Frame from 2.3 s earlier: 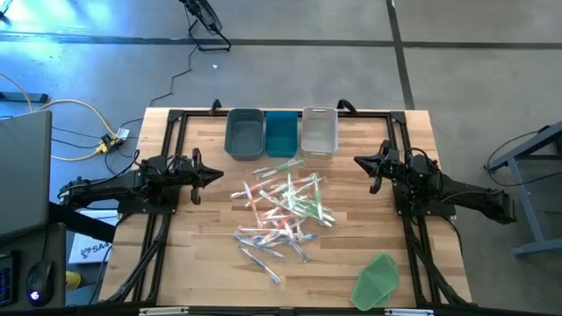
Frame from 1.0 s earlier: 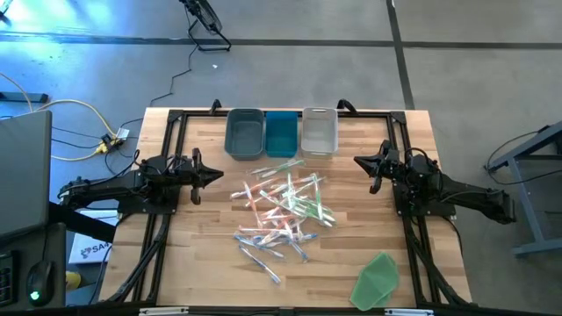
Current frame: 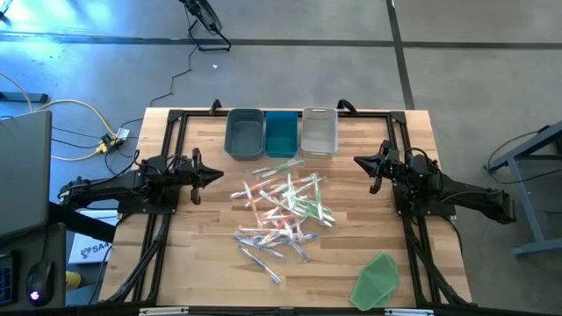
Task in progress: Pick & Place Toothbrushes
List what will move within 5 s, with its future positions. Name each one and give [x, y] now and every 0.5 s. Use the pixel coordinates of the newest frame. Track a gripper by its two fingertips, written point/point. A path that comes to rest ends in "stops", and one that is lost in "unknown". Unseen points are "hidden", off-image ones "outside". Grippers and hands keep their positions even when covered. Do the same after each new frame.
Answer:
robot's right gripper: [354, 159]/[354, 159] [354, 159]/[354, 159] [354, 159]/[354, 159] [354, 159]/[354, 159] [355, 156]/[355, 156] [357, 156]/[357, 156] [358, 155]/[358, 155] [357, 154]/[357, 154] [352, 151]/[352, 151] [341, 146]/[341, 146] [334, 153]/[334, 153]

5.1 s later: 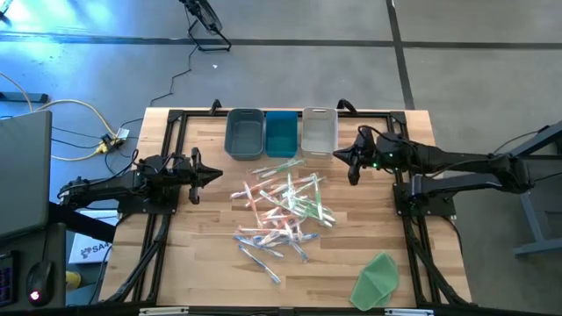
robot's right gripper: [333, 153]/[333, 153] [331, 162]/[331, 162] [326, 171]/[326, 171] [324, 171]/[324, 171] [323, 171]/[323, 171] [323, 171]/[323, 170] [316, 176]/[316, 176] [320, 182]/[320, 182] [318, 187]/[325, 183] [316, 192]/[323, 188] [316, 193]/[323, 190]

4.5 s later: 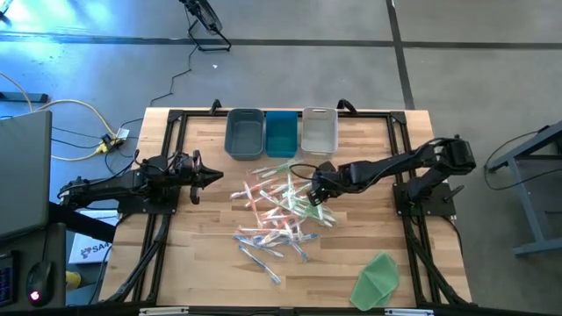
green and white wrapped toothbrush: [318, 197] [318, 197] [318, 197] [318, 197] [320, 197] [322, 192] [323, 180] [328, 167] [327, 147] [322, 123] [321, 117]
robot's right gripper: [316, 192]/[323, 188] [316, 193]/[323, 190] [315, 194]/[322, 190] [315, 194]/[322, 190] [317, 194]/[320, 192] [318, 192]/[319, 192] [320, 179]/[320, 179] [329, 162]/[329, 162] [325, 142]/[325, 142] [319, 117]/[319, 117] [318, 109]/[318, 109]

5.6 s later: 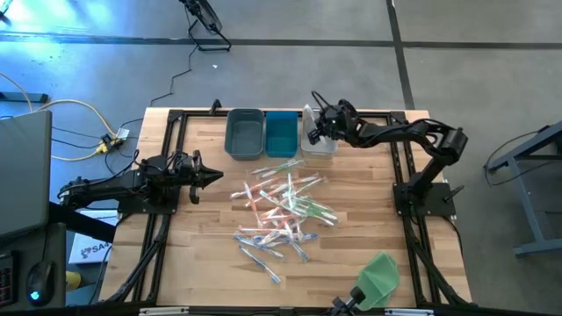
robot's right gripper: [315, 122]/[315, 122] [315, 123]/[315, 123] [315, 124]/[315, 124] [315, 123]/[319, 120] [314, 115]/[317, 112] [322, 119]/[325, 116] [310, 140]/[312, 136] [305, 163]/[306, 158] [305, 164]/[306, 160] [307, 161]/[307, 158] [319, 154]/[319, 154]

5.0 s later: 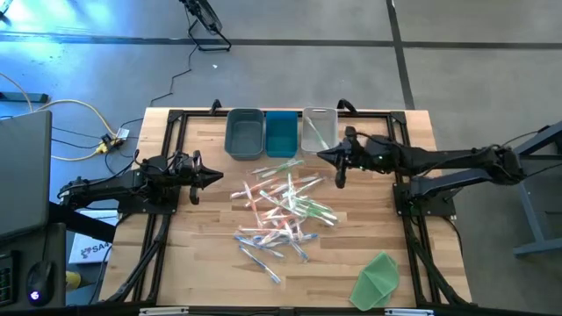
robot's left gripper: [223, 176]/[223, 177] [223, 176]/[223, 177] [223, 170]/[223, 171] [221, 163]/[221, 163] [226, 166]/[226, 167] [237, 171]/[237, 172] [244, 173]/[244, 174] [249, 175]/[249, 175] [257, 180]/[257, 181] [253, 182]/[251, 190] [253, 193]/[250, 202]
robot's right gripper: [319, 154]/[319, 154] [338, 152]/[338, 152] [349, 151]/[349, 151] stops

